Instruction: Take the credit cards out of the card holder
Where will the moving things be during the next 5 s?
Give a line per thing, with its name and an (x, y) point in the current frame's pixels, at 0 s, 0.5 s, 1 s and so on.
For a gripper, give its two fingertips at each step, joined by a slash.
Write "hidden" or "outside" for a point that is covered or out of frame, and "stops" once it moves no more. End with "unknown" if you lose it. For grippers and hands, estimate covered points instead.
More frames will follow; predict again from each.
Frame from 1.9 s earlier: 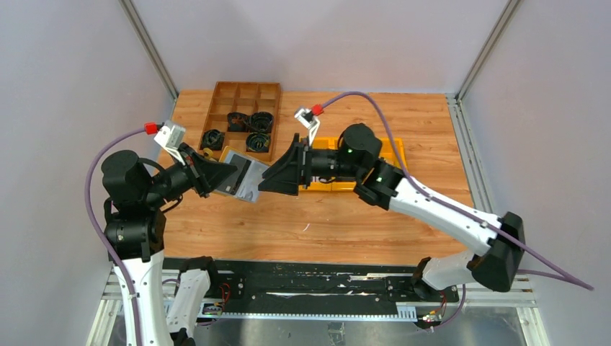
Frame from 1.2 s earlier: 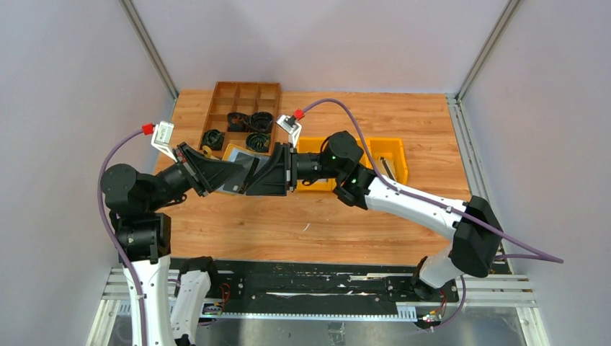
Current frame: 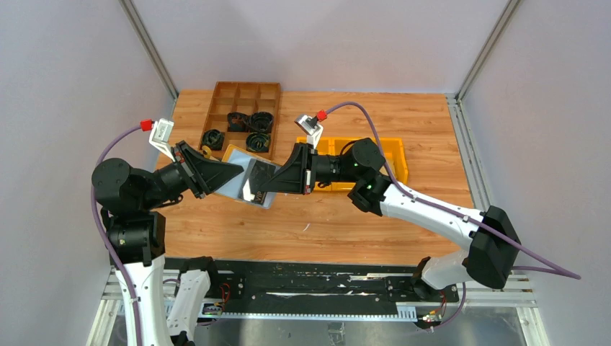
yellow card holder with clear sleeves: (247, 177) (224, 166) (239, 180) (244, 185) (249, 190) (252, 196) stops
black credit card: (259, 182) (305, 150) (348, 148) (348, 158) (347, 169) hidden hidden hidden hidden hidden hidden
white credit card: (264, 188) (232, 171) (250, 186) (256, 192) (261, 198) (263, 204) (265, 212) stops
robot's left gripper: (241, 165)/(241, 165) (222, 157)/(222, 157) (236, 172)/(237, 172) (241, 178)/(241, 178) (244, 182)/(244, 182) (247, 187)/(247, 187) (248, 194)/(248, 194) (245, 185)/(250, 202) (246, 186)/(247, 190) (247, 194)/(247, 194) (248, 198)/(248, 199)
robot's right gripper: (262, 186)/(262, 186) (307, 157)/(307, 157) (350, 151)/(350, 151) (347, 155)/(347, 155) (337, 156)/(351, 155) (281, 184)/(283, 166) (255, 203)/(253, 190) (258, 193)/(258, 193) (267, 179)/(267, 179) (260, 196)/(259, 184) (253, 201)/(253, 201)

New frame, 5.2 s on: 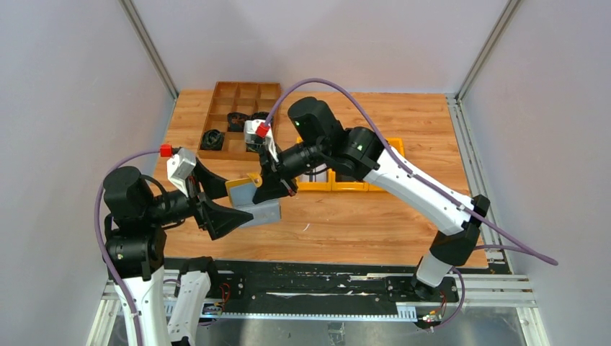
yellow card holder with clear sleeves: (253, 202) (253, 181) (253, 161) (253, 161) (252, 161) (252, 168) (251, 176) (252, 181) stops
white credit card: (261, 213) (251, 194) (242, 175) (241, 174) (241, 173) (241, 177) (241, 183) (242, 187) (243, 188) (244, 190) (245, 193)
robot's left gripper: (243, 187)/(253, 213) (244, 189)/(253, 214) (244, 188)/(251, 210) (245, 182)/(248, 195) (246, 185)/(247, 187) (232, 174)/(234, 174) (237, 192)/(239, 193) (243, 195)/(245, 196) (245, 197)/(247, 198) stops
robot's right gripper: (253, 200)/(253, 200) (264, 175)/(264, 175) (261, 160)/(261, 160) (260, 168)/(260, 168) (265, 168)/(260, 160) (287, 142)/(295, 135) (251, 188)/(255, 183) (249, 193)/(251, 189) (255, 188)/(257, 183) (253, 185)/(254, 183) (249, 183)/(249, 182)

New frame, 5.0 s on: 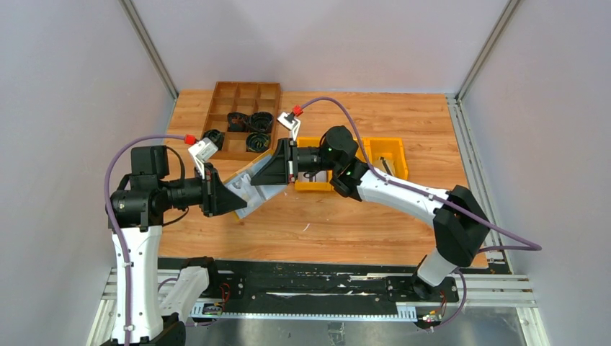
robot's right gripper: (250, 183)/(250, 182) (246, 184)/(246, 183) (244, 184)/(244, 184) (253, 188)/(253, 188) (257, 191)/(257, 189) (250, 197)/(251, 193) (248, 195)/(248, 194) (251, 195)/(251, 195) (260, 190)/(260, 190) (261, 188)/(261, 188) (256, 183)/(256, 183)

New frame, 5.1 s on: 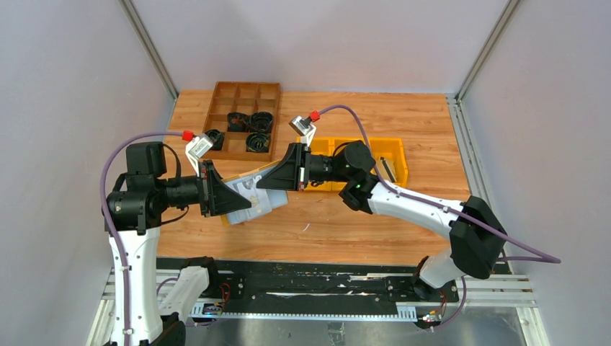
yellow card holder with clear sleeves: (253, 193) (253, 192) (243, 188) (241, 188) (243, 190) (244, 192) (245, 194) (246, 196) (248, 198) stops
white credit card: (255, 195) (265, 191) (308, 164) hidden hidden hidden hidden hidden hidden hidden hidden
robot's left gripper: (250, 201)/(251, 203) (250, 200)/(251, 201) (241, 193)/(242, 194) (242, 197)/(243, 198) (243, 198)/(244, 200) (244, 199)/(245, 200) (246, 201)/(247, 202) (247, 204)/(248, 205) stops
robot's right gripper: (257, 183)/(257, 183) (268, 177)/(268, 177) (316, 148)/(316, 148) (321, 153)/(321, 153) (310, 157)/(310, 157) (303, 140)/(318, 143) (288, 149)/(290, 143) (270, 202)/(267, 186) (259, 194)/(261, 183) (269, 199)/(269, 194) (262, 202)/(262, 198)

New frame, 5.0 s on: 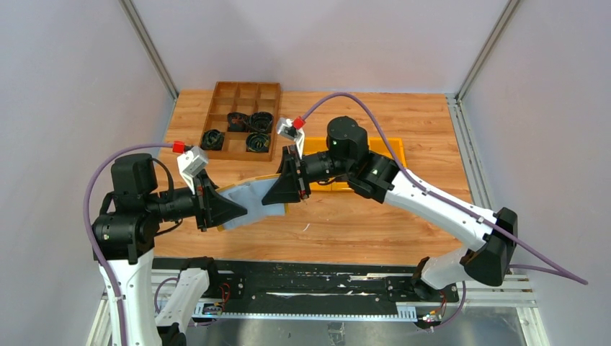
robot's left gripper: (246, 206)/(247, 208) (244, 202)/(247, 208) (244, 204)/(247, 211) (245, 209)/(247, 213) (245, 211)/(248, 219) (243, 209)/(246, 214) (239, 202)/(244, 210) (237, 202)/(246, 218) (232, 197)/(247, 229) (231, 191)/(243, 210) (234, 196)/(237, 200)

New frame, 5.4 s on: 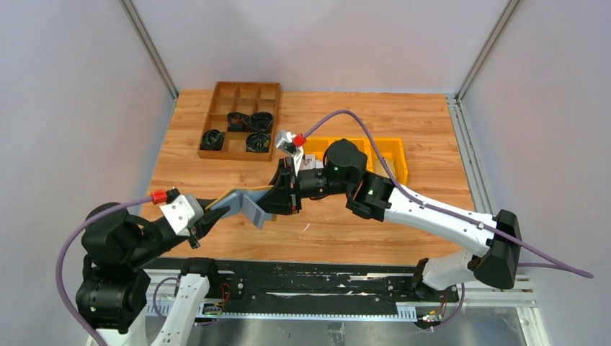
robot's right gripper: (251, 210)/(251, 208) (264, 215)/(268, 191) (267, 211)/(268, 199) (271, 218)/(273, 190) (269, 213)/(273, 184) (267, 217)/(270, 187) (262, 217)/(269, 187) (260, 212)/(270, 183) (264, 202)/(279, 174) (261, 198)/(277, 171) (256, 195)/(273, 169)

